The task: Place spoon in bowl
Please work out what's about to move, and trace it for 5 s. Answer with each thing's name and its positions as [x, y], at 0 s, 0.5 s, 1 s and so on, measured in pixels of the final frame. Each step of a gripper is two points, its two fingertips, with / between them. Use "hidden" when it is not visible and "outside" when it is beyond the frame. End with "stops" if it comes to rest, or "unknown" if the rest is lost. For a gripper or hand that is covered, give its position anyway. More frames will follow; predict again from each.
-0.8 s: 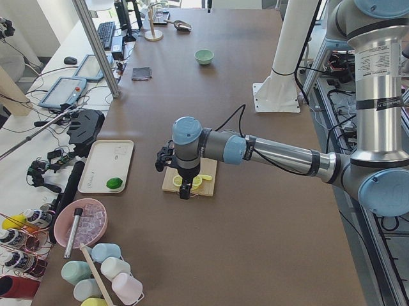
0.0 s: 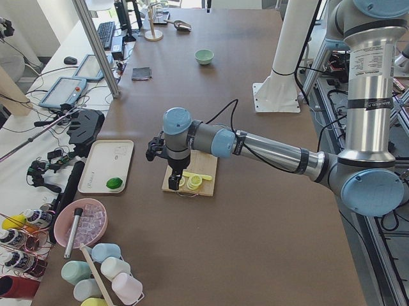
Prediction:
green bowl: [204, 57] [204, 57] [204, 57] [204, 57] [204, 57] [204, 59] [204, 66] [205, 74] [208, 82] [213, 91] [213, 95]
white spoon: hidden hidden hidden [197, 149] [197, 149] [197, 149] [197, 149] [197, 149] [197, 148] [196, 147] [194, 127]
left gripper: [173, 190]/[174, 186] [169, 187]/[171, 183] [167, 181]/[169, 177] [167, 172]/[169, 168] [170, 160]/[171, 156] [174, 152]/[175, 148] [182, 151]/[183, 148] [189, 150]/[190, 147] [193, 149]/[193, 147] [194, 149]/[194, 147] [191, 129]/[191, 127]
right gripper: outside [204, 13]/[204, 11] [203, 17]/[203, 15] [203, 25]/[203, 23] [203, 39]/[203, 37] [203, 51]/[203, 49] [204, 60]/[205, 58] [206, 69]/[206, 67] [209, 77]/[210, 76] [215, 86]/[215, 84] [214, 88]/[214, 86]

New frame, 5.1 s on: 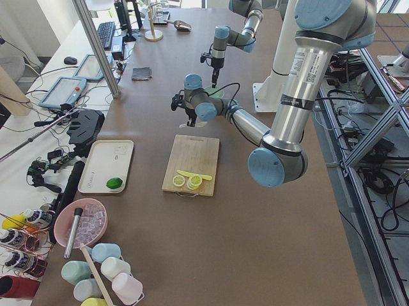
white spoon: [194, 124] [200, 101] [205, 88] [207, 94] stops
left gripper: [190, 126]/[191, 124] [197, 103]/[198, 101] [198, 93]/[199, 91] [187, 105]/[188, 102] [181, 136]/[183, 133] [179, 175]/[180, 171] [177, 206]/[179, 202] [181, 213]/[183, 209] [184, 218]/[185, 214] stops
right gripper: [213, 89]/[213, 86] [207, 66]/[207, 64] [201, 49]/[201, 47] [197, 43]/[197, 41] [197, 32]/[197, 30] [198, 20]/[198, 19] [199, 11]/[199, 10] outside outside outside outside

